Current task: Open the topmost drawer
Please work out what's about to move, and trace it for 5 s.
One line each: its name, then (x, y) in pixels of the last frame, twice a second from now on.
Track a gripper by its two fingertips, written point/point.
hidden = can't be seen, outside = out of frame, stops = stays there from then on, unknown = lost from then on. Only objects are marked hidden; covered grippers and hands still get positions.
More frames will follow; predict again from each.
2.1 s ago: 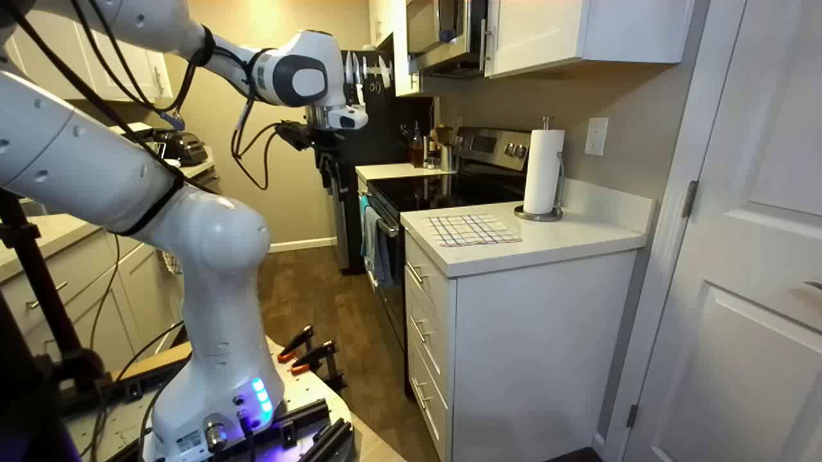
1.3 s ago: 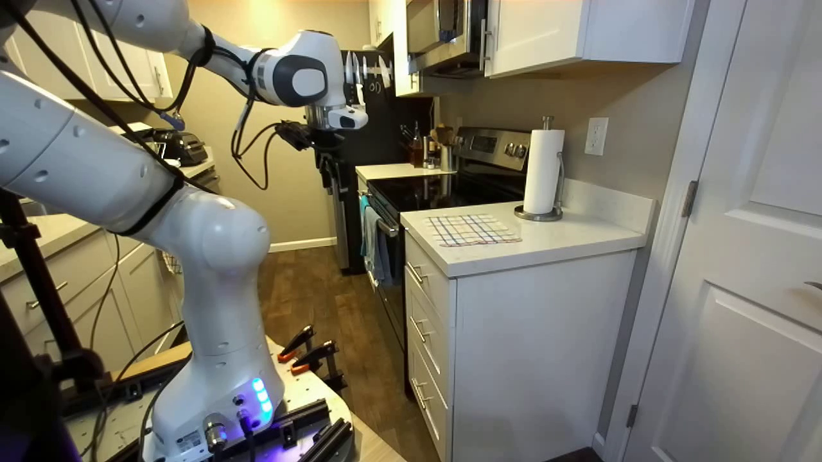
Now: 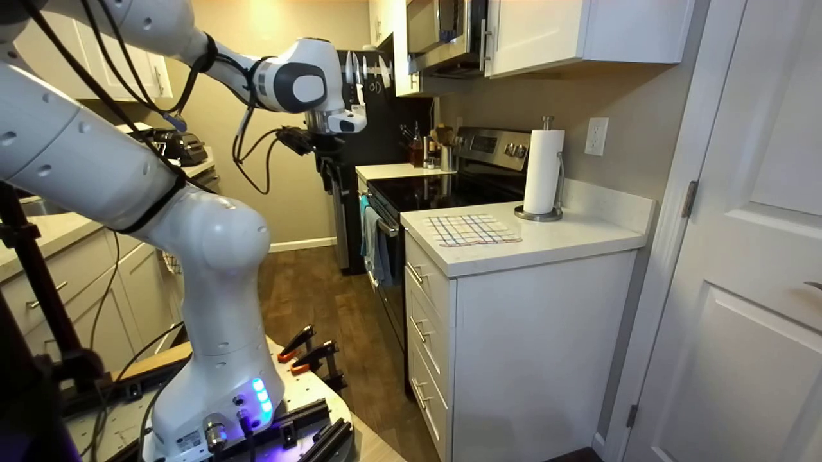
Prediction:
gripper: (344, 203)/(330, 192) (344, 203)/(330, 192) (347, 212)/(332, 202) (356, 229)/(343, 217) (374, 236)/(365, 222) (387, 240)/(379, 226) (387, 240)/(379, 226) (387, 240)/(379, 226) (389, 239)/(379, 227) (394, 256)/(381, 247) (403, 266)/(387, 258)

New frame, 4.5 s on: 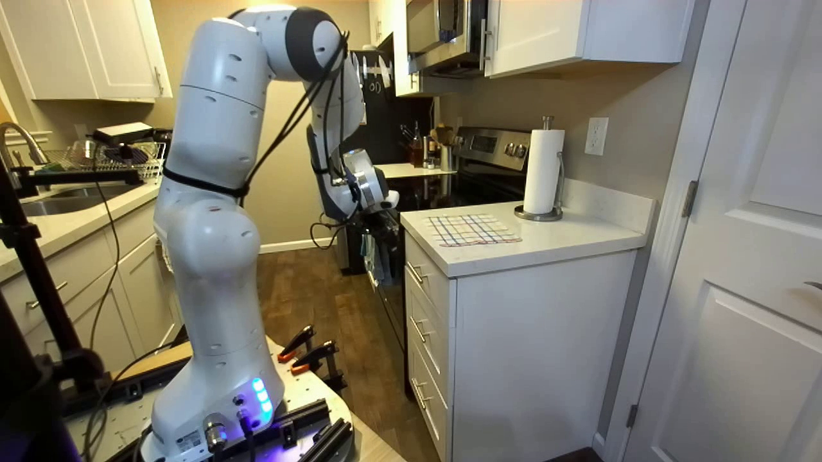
gripper: (394, 255)/(381, 245) (402, 266)/(387, 258) (409, 260)/(391, 256) (401, 269)/(382, 271) (399, 264)/(378, 272) (405, 254)/(385, 267) (410, 255)/(391, 269) (416, 261)/(396, 275) stops

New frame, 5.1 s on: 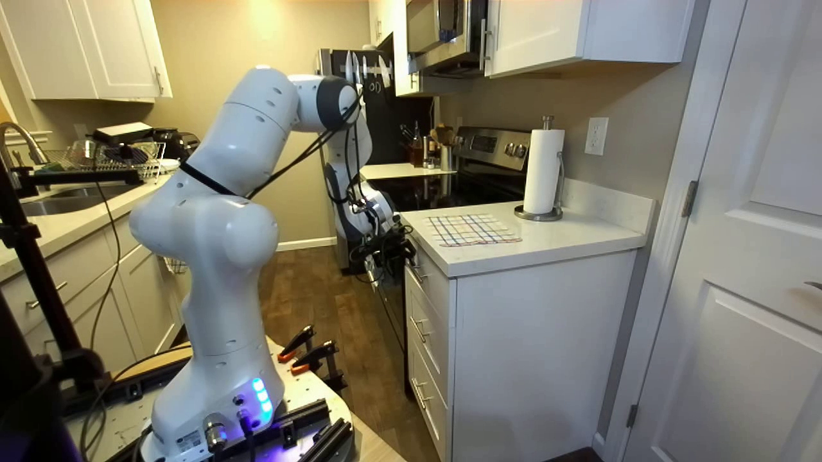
white drawer with metal handle: (426, 276) (426, 276) (426, 276) (426, 277) (424, 278) (410, 280) (402, 281) stops
gripper: (414, 267)/(393, 273) (411, 264)/(390, 269) (411, 264)/(390, 267) (409, 264)/(389, 267) (403, 265)/(382, 269) (379, 269)/(358, 272) (359, 271)/(339, 275) (359, 271)/(338, 275) (360, 271)/(340, 275) (360, 271)/(340, 275) (354, 263)/(333, 269)

